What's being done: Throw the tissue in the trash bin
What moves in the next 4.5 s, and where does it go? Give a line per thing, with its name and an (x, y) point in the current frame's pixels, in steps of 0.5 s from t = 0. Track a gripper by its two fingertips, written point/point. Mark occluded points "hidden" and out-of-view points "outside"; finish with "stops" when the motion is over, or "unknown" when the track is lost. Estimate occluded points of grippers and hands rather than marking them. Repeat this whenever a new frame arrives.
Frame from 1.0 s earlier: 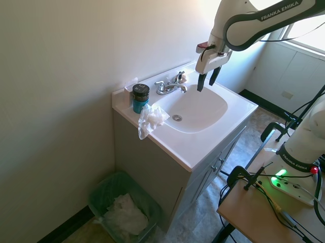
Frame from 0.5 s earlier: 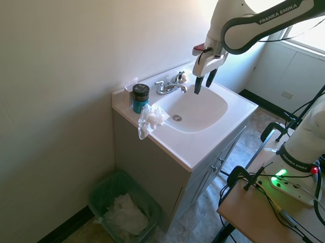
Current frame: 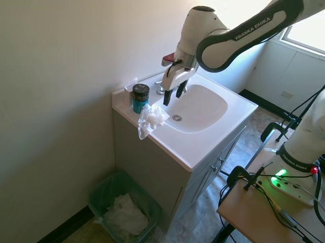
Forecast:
crumpled white tissue: (151, 120) (151, 120) (151, 120) (151, 121) (152, 121) (152, 120) (151, 115) (143, 130) (136, 152) (129, 176)
gripper: (178, 95)/(167, 103) (157, 107)/(145, 115) (156, 108)/(143, 116) (156, 110)/(146, 116) (154, 111)/(149, 114) (152, 111)/(152, 112) (152, 104)/(152, 104) (146, 116)/(146, 116) (130, 139)/(130, 139) (127, 144)/(127, 144)

